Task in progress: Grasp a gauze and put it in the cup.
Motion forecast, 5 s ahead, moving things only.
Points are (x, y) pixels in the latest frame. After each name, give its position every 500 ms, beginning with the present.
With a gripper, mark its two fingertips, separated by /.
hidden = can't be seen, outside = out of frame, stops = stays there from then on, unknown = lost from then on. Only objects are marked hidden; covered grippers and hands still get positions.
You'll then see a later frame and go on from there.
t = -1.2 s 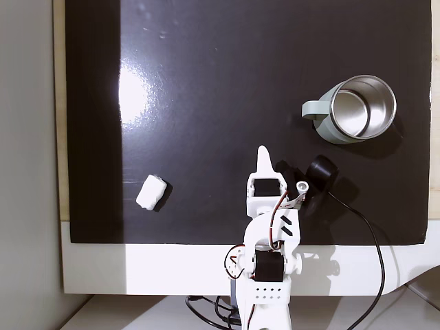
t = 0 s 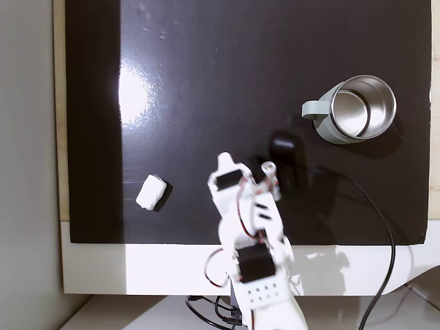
gripper: (226, 153)/(226, 153) (191, 156)/(180, 142) (179, 185)/(154, 168) (168, 193)/(142, 180) (162, 197)/(141, 189) (161, 198)/(157, 197) (157, 194)/(153, 192) (160, 168)/(156, 165) (275, 117)/(274, 112) (373, 106)/(375, 100) (390, 109)/(392, 103)

